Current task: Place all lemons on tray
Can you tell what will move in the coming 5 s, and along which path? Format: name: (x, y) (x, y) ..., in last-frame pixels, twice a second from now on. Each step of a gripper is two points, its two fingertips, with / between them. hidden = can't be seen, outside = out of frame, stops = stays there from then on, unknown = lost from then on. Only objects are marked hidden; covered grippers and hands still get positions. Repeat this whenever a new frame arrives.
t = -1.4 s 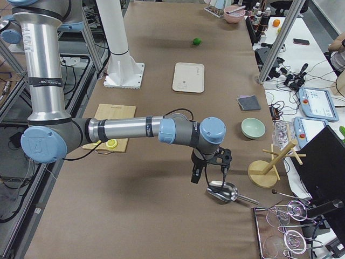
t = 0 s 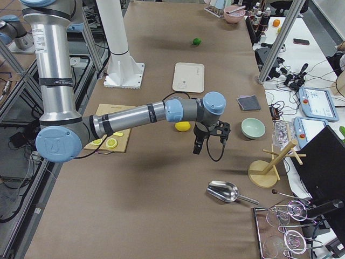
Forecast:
yellow lemon: (182, 126) (182, 126) (182, 126) (182, 126) (182, 126) (182, 126) (183, 126) (185, 121) (199, 98) (196, 88) (191, 80)
green lime: (197, 42) (197, 42) (197, 42) (197, 42) (197, 41) (197, 40) (196, 39) (197, 35) (201, 20) (202, 16) (202, 14)
robot's left gripper: outside (196, 0)/(197, 6) (196, 13)/(198, 18) (196, 27)/(198, 33) (197, 35)/(199, 41) (196, 40)/(198, 45) (196, 42)/(197, 45) (197, 33)/(197, 36) (200, 20)/(201, 23) (202, 13)/(203, 16) (201, 14)/(202, 17)
robot's right gripper: (198, 136)/(195, 152) (193, 120)/(192, 135) (186, 118)/(187, 131) (185, 119)/(186, 132) (184, 119)/(185, 131) (181, 121)/(183, 132) (181, 123)/(182, 133) (185, 117)/(186, 125) (198, 95)/(200, 103) (199, 81)/(202, 88) (189, 78)/(191, 85)

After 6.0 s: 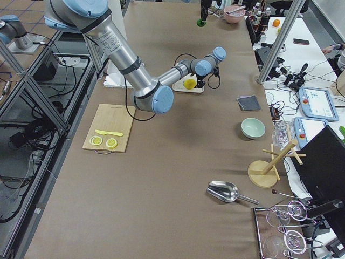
green lime: (201, 23) (199, 30) (197, 45) (194, 60) (192, 67) stops
robot's left gripper: (201, 24)/(201, 27) (199, 31)/(199, 34) (194, 46)/(195, 49) (194, 60)/(194, 64) (193, 67)/(192, 71) (194, 64)/(193, 71) (202, 46)/(201, 52) (208, 22)/(206, 27) (204, 11)/(202, 16) (189, 1)/(187, 6) outside
robot's right gripper: (192, 77)/(195, 88) (202, 83)/(204, 96) (196, 102)/(197, 116) (199, 113)/(200, 128) (200, 133)/(201, 148) (201, 146)/(201, 163) (204, 157)/(202, 174) (203, 160)/(201, 178) (203, 159)/(201, 177) (202, 159)/(199, 176) (201, 160)/(197, 178)

